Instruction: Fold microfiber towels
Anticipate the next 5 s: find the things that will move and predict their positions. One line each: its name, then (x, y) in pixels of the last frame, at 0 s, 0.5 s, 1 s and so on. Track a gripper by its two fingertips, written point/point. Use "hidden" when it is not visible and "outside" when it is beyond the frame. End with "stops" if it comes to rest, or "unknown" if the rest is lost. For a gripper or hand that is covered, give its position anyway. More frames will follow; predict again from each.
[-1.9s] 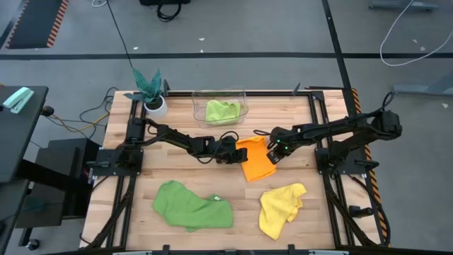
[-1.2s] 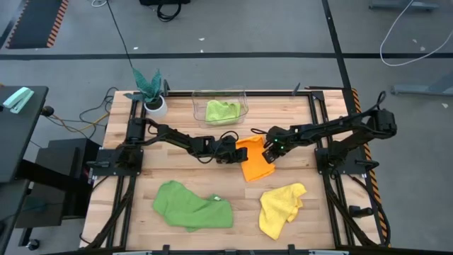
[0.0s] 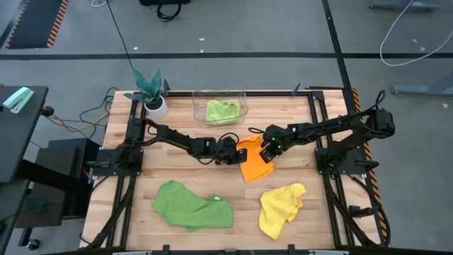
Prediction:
orange towel: (254, 159) (256, 158) (257, 157) (253, 150) (250, 131) (246, 106) (238, 104) (237, 108) (238, 110) (234, 107) (233, 102)
robot's left gripper: (241, 161)/(241, 161) (247, 158)/(248, 158) (249, 157)/(249, 157) (250, 144)/(250, 144) (252, 125)/(252, 125) (248, 98)/(248, 98) (237, 95)/(238, 95) (241, 97)/(241, 97) (240, 103)/(240, 103) (225, 98)/(226, 98) (234, 91)/(235, 91)
robot's right gripper: (264, 155)/(264, 155) (264, 156)/(265, 156) (273, 147)/(273, 147) (272, 140)/(273, 140) (270, 138)/(271, 138) stops

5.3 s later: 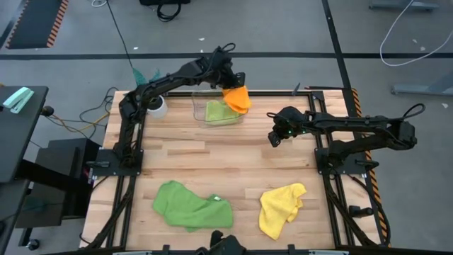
orange towel: (236, 98) (239, 89) (231, 88) (226, 89) (228, 94) (230, 100) (232, 105) (229, 107) (221, 107) stops
robot's left gripper: (241, 87)/(241, 87) (239, 78)/(240, 78) (226, 80)/(226, 80) (227, 78)/(228, 79) (229, 81)/(230, 81) (223, 83)/(223, 83) (234, 96)/(234, 96) (226, 98)/(226, 98) (212, 102)/(213, 102) (210, 102)/(213, 103) (202, 101)/(208, 102)
robot's right gripper: (269, 135)/(269, 134) (269, 135)/(269, 134) (265, 125)/(265, 125) (256, 121)/(256, 121) (256, 119)/(256, 119) (257, 120)/(257, 119) (257, 121)/(257, 121) (258, 123)/(258, 123) (258, 124)/(259, 124) (259, 124)/(259, 124) (261, 127)/(261, 127)

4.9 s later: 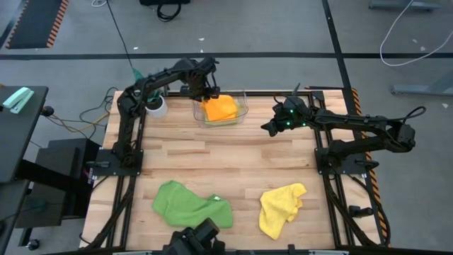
robot's left gripper: (202, 102)/(208, 102) (211, 91)/(217, 92) (210, 100)/(213, 102) (205, 102)/(205, 102) (205, 100)/(206, 100) (202, 103)/(204, 104) (212, 132)/(213, 133) (214, 156)/(214, 157) (195, 191)/(196, 192) (180, 207)/(181, 207) (164, 189)/(164, 189)
robot's right gripper: (261, 127)/(261, 127) (261, 126)/(261, 126) (261, 126)/(261, 126) (261, 127)/(261, 127) (262, 128)/(263, 128) (262, 129)/(263, 129) (261, 137)/(261, 136) (260, 143)/(260, 143) (259, 148)/(259, 148) (259, 155)/(259, 155) (261, 165)/(261, 165)

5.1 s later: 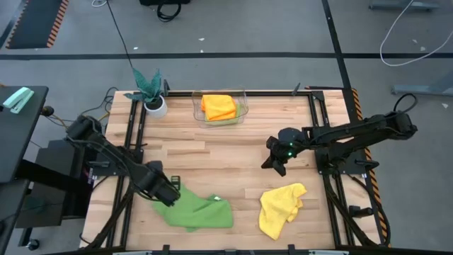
darker green towel: (191, 208) (191, 208) (191, 208) (191, 208) (191, 208) (191, 208) (191, 208) (191, 208) (192, 209) (197, 205) (207, 197)
robot's left gripper: (160, 186)/(161, 186) (159, 182)/(159, 182) (159, 181)/(160, 181) (160, 180)/(161, 180) (163, 179)/(164, 179) (171, 179)/(172, 180) (174, 181)/(175, 181) (176, 184)/(176, 184) (176, 185)/(177, 185) (177, 184)/(178, 184) (181, 175)/(182, 176)
robot's right gripper: (261, 167)/(261, 167) (251, 177)/(251, 177) (232, 191)/(232, 191) (224, 204)/(224, 203) (224, 202)/(224, 201) (229, 203)/(231, 198) (228, 205)/(229, 200) (226, 205)/(227, 200) (227, 209)/(228, 206) (231, 204)/(231, 204) (240, 189)/(240, 189)

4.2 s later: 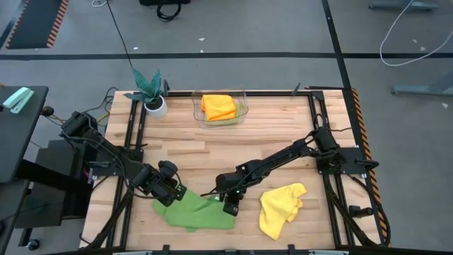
darker green towel: (192, 209) (201, 202) (210, 194) (219, 187) (220, 186) stops
robot's left gripper: (176, 185)/(177, 185) (179, 179)/(180, 180) (181, 175)/(182, 176) (184, 176)/(186, 177) (189, 180)/(193, 181) (192, 173)/(198, 175) (181, 169)/(188, 172) (182, 170)/(188, 174) (185, 174)/(191, 177) (187, 173)/(191, 175) (200, 168)/(200, 168)
robot's right gripper: (227, 209)/(227, 208) (238, 199)/(238, 199) (244, 180)/(244, 179) (252, 167)/(252, 167) (252, 163)/(252, 163) (251, 162)/(251, 162) stops

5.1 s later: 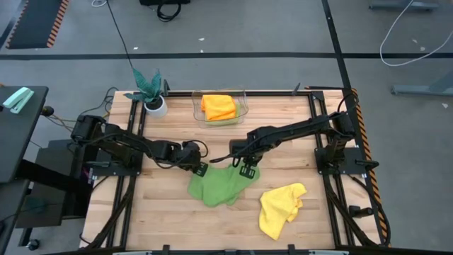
darker green towel: (222, 183) (226, 160) (231, 137) (235, 119) (237, 120) (233, 122) (226, 127) (224, 142) (226, 154) stops
robot's left gripper: (201, 166)/(201, 166) (203, 149)/(203, 149) (200, 121)/(200, 121) (198, 106)/(198, 106) (198, 102)/(198, 102) (187, 104)/(188, 104) (182, 117)/(182, 117) (182, 142)/(182, 142) (184, 160)/(184, 160) (184, 168)/(184, 168) (185, 153)/(186, 153)
robot's right gripper: (248, 162)/(248, 162) (255, 145)/(255, 145) (272, 125)/(272, 125) (283, 108)/(283, 108) (290, 102)/(290, 102) (277, 107)/(277, 107) (272, 115)/(272, 115) (269, 146)/(269, 146) (269, 174)/(269, 174) (268, 173)/(268, 173) (265, 148)/(265, 148)

